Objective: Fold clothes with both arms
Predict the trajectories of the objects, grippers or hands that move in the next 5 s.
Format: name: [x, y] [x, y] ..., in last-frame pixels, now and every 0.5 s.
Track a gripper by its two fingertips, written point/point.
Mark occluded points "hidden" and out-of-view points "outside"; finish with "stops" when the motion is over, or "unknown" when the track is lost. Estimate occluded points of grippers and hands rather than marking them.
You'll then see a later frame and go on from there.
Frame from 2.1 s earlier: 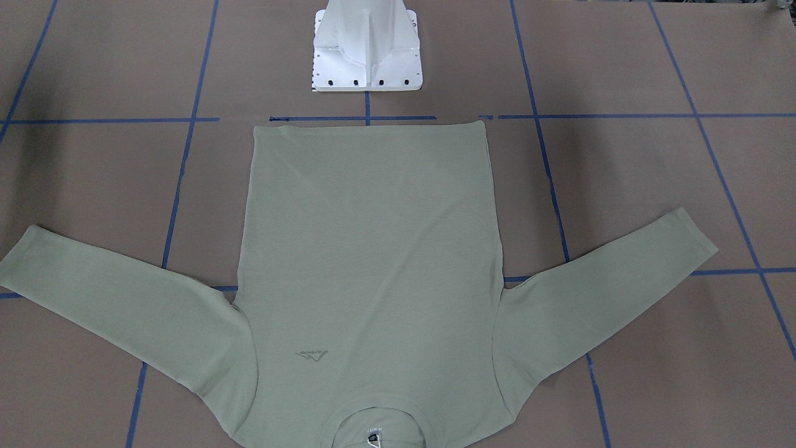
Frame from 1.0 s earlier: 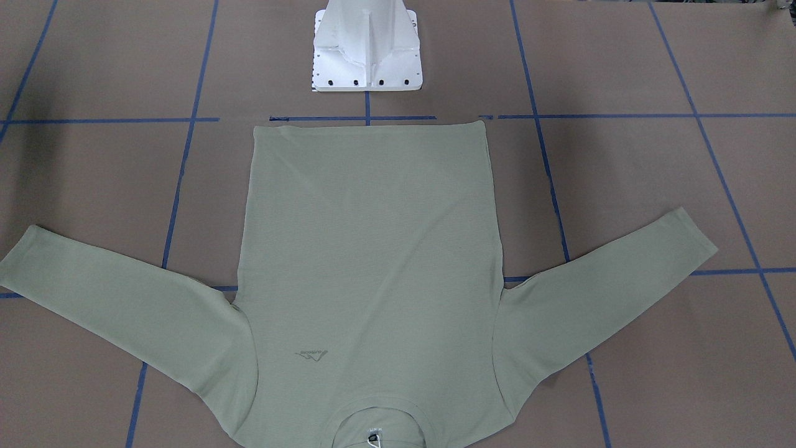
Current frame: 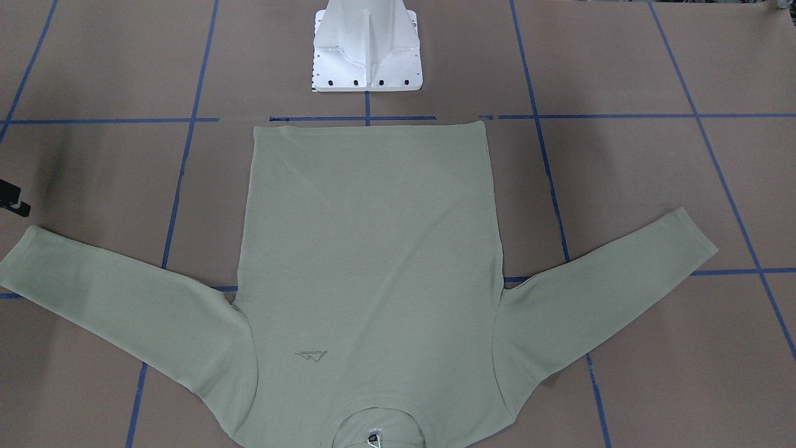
olive green long-sleeve shirt: [364, 297] [364, 297] [364, 297] [364, 297] [364, 297] [364, 297] [364, 297] [370, 298] [377, 298] [386, 297] [396, 295]
robot's right gripper: [29, 213]/outside [25, 252]/outside [9, 264]/outside [12, 275]/outside [11, 275]/outside [7, 276]/outside [3, 277]/[2, 277] [29, 274]/[28, 274] [131, 284]/[130, 284] [327, 281]/[326, 281] [463, 266]/[462, 265]

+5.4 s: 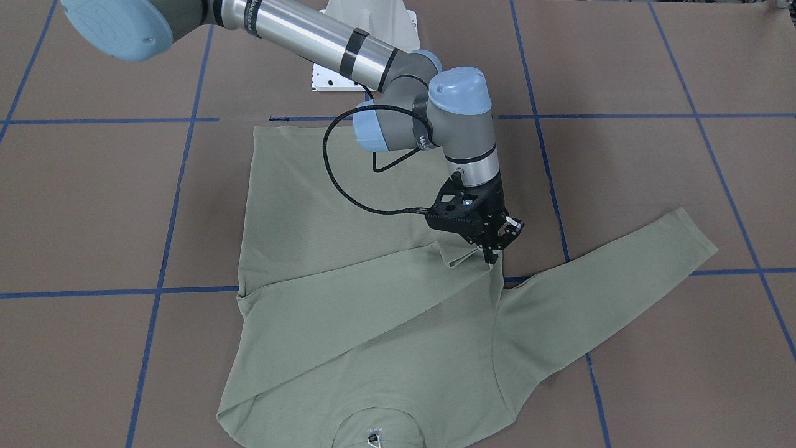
robot's left gripper: outside outside/[767, 137] [771, 222]/[734, 211] [745, 255]/[710, 249] [742, 260]/[711, 256] [735, 258]/[708, 256] [727, 253]/[701, 251] [720, 248]/[698, 246] [706, 246]/[705, 246] [674, 230]/[673, 229] [551, 223]/[550, 223]
robot's right gripper: [490, 262]/[489, 262] [521, 254]/[492, 248] [461, 230]/[417, 220] [357, 220]/[316, 213] [321, 216]/[281, 210] [319, 214]/[280, 208] [319, 213]/[280, 207] [319, 210]/[279, 204] [315, 208]/[275, 202] [299, 203]/[260, 198] [193, 202]/[152, 197]

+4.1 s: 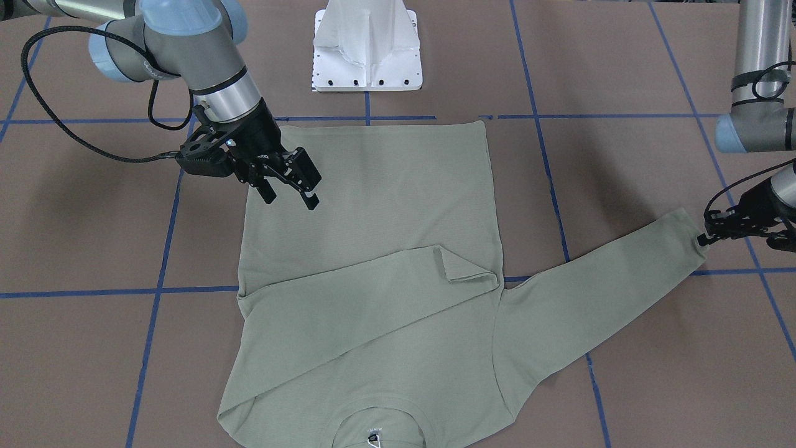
olive green long-sleeve shirt: [403, 294] [395, 294] [388, 295] [381, 294] [373, 293] stops
robot's left gripper: [702, 244]/[702, 244] [658, 226]/[657, 226] [490, 226]/[490, 226] [278, 245]/[277, 246] [244, 240]/[236, 241] [284, 209]/[241, 209] [391, 192]/[350, 184] [444, 175]/[405, 163] stops
robot's right gripper: [313, 208]/[274, 202] [280, 201]/[241, 196] [157, 201]/[115, 196] [89, 199]/[46, 193] [85, 205]/[42, 198] [132, 213]/[93, 203] [249, 179]/[216, 169] [280, 119]/[249, 107] [285, 109]/[260, 95] [278, 124]/[255, 109] [272, 133]/[250, 118]

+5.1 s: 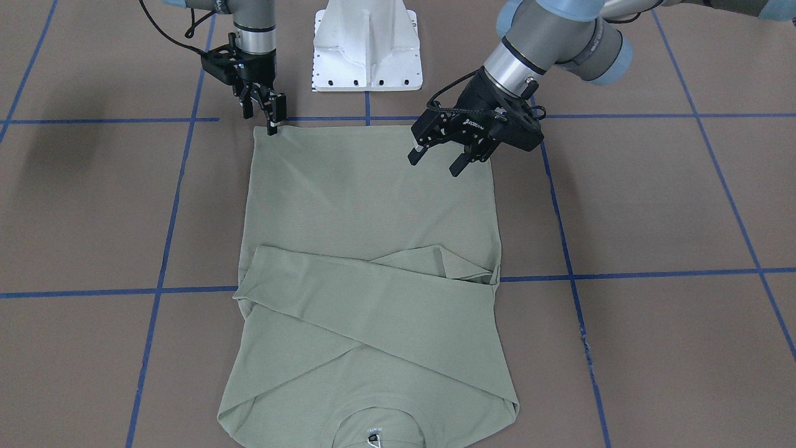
robot's left gripper: [449, 174]/[411, 163] [449, 174]/[411, 162] [450, 175]/[412, 163] [451, 175]/[412, 163] [451, 175]/[412, 164] [455, 172]/[418, 169] [473, 142]/[439, 149] [488, 129]/[457, 140] [489, 127]/[463, 137] [484, 130]/[468, 136] [473, 129]/[472, 129]
robot's right gripper: [272, 134]/[250, 119] [270, 136]/[249, 121] [267, 141]/[246, 126] [270, 142]/[251, 129] [266, 136]/[265, 135] [269, 125]/[268, 124] [270, 122]/[269, 121] stops

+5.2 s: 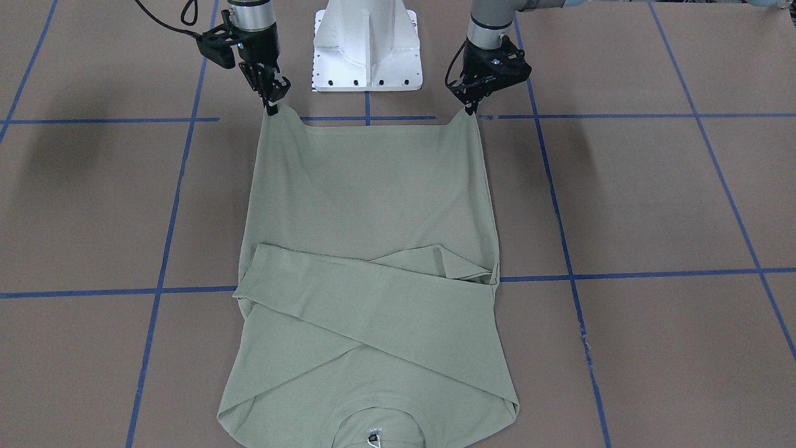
olive green long-sleeve shirt: [371, 290] [369, 285] [367, 280] [366, 275] [370, 297] [371, 303] stops
robot's left gripper: [470, 118]/[469, 118] [460, 67]/[459, 67] [460, 54]/[460, 54] [476, 146]/[475, 147] [497, 259]/[496, 259] [511, 319]/[510, 320] [528, 338]/[527, 339] [531, 343]/[525, 345] [530, 339]/[509, 345] stops
robot's right gripper: [273, 115]/[272, 115] [254, 80]/[253, 80] [240, 70]/[239, 69] [237, 157]/[236, 156] [231, 282]/[230, 281] [230, 364]/[229, 363] [228, 383]/[227, 382] [237, 380]/[230, 376] [244, 370]/[225, 358] [261, 278]/[238, 265] [252, 250]/[229, 238]

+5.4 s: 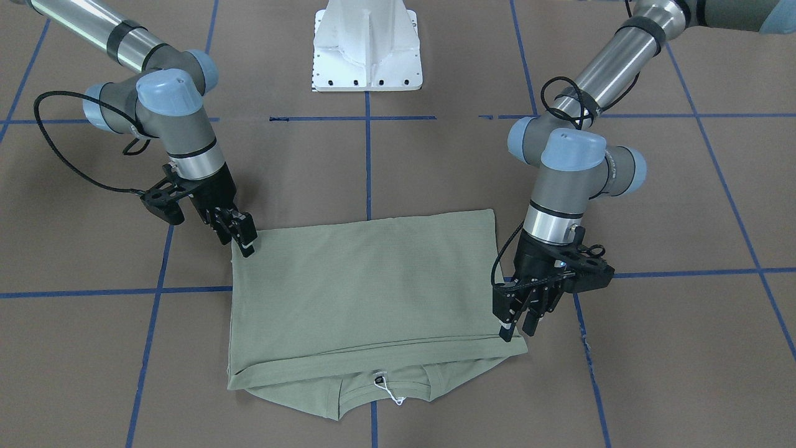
olive green long-sleeve shirt: [369, 307] [364, 300] [358, 292] [345, 275] [313, 227] [291, 193] [290, 188] [289, 183] stops
robot's left gripper: [527, 335]/[505, 340] [526, 335]/[504, 340] [524, 334]/[502, 339] [516, 329]/[494, 334] [496, 305]/[474, 307] [455, 265]/[434, 264] [421, 201]/[401, 200] [426, 189]/[407, 193] [430, 189]/[411, 195] [434, 189]/[415, 196] [431, 191]/[420, 196]
robot's right gripper: [249, 254]/[229, 243] [243, 254]/[230, 246] [239, 232]/[238, 232] [230, 168]/[230, 168] [233, 98]/[232, 98] [249, 53]/[249, 53] [257, 52]/[242, 47] [233, 90]/[208, 79] [225, 98]/[201, 87] stops

